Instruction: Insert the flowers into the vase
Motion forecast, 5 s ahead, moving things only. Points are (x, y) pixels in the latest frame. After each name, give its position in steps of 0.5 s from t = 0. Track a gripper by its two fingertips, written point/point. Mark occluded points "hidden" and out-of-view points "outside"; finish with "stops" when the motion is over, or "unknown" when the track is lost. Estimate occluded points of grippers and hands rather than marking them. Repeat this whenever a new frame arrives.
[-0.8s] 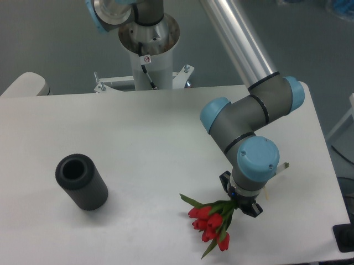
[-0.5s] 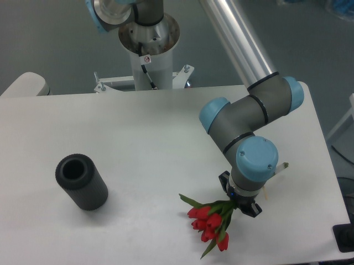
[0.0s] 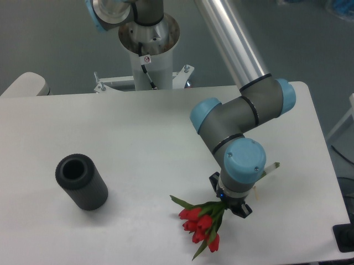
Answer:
red tulip bouquet: (216, 214) (194, 215) (169, 217) (129, 221) (91, 217) (58, 187) (42, 164) (31, 153) (29, 153) (30, 154) (38, 161)
gripper: (225, 203)/(225, 203) (208, 203)/(208, 203) (183, 205)/(183, 205) (144, 213)/(144, 213) (111, 207)/(111, 207) (70, 189)/(70, 189) (55, 169)/(55, 169) (39, 157)/(39, 157) (30, 156)/(30, 156) (39, 161)/(39, 159) (49, 171)/(48, 169)

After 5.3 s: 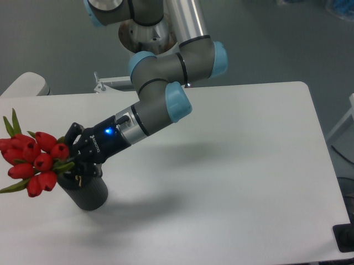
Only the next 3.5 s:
red tulip bouquet: (43, 165) (48, 168) (56, 171) stops
gripper: (53, 171)/(51, 167) (58, 174)/(53, 163) (74, 183)/(60, 151) (107, 185)/(89, 154) (147, 192)/(124, 163) (193, 213)/(167, 187) (230, 220)/(202, 199) (255, 218)/(227, 198)

